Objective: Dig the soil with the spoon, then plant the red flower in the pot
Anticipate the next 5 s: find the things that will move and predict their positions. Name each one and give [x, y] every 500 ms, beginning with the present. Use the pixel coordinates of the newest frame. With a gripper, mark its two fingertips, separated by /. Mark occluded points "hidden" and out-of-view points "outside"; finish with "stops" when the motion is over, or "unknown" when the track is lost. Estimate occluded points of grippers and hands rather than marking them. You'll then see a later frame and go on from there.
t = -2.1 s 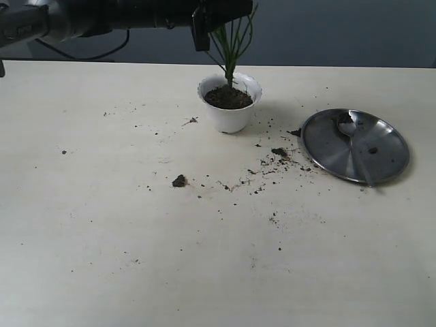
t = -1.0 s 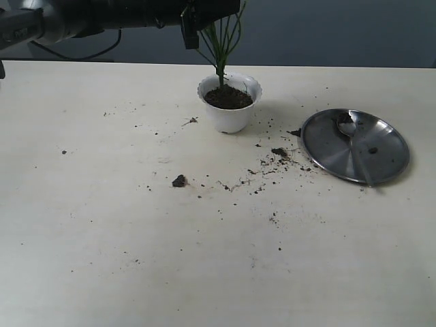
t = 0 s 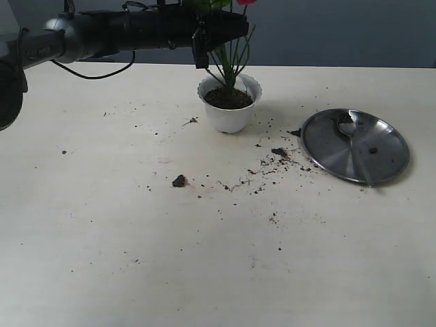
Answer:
red flower with green stems: [227, 35] [221, 37] [220, 38] [221, 38] [220, 38] [219, 39] [218, 40] [223, 41] [225, 40] [227, 41] [230, 41]
white pot with soil: [230, 103] [230, 103] [230, 103] [230, 103] [230, 103] [230, 103] [230, 103] [244, 101] stops
robot's left gripper: [250, 22]/[252, 28] [239, 32]/[241, 37] [239, 32]/[240, 38] [241, 34]/[243, 39] [241, 34]/[242, 40] [238, 38]/[239, 43] [238, 41]/[240, 46] [240, 54]/[241, 59] [241, 52]/[242, 57] stops

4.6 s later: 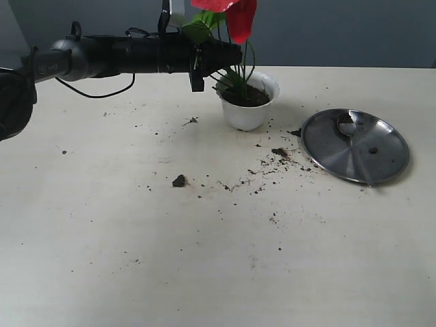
robot's left gripper: [242, 51]/[244, 57] [243, 51]/[244, 56] [240, 40]/[246, 67] [239, 39]/[247, 66] [229, 37]/[237, 64] [219, 38]/[227, 63] [202, 35]/[211, 58] [189, 12]/[199, 35] outside outside outside

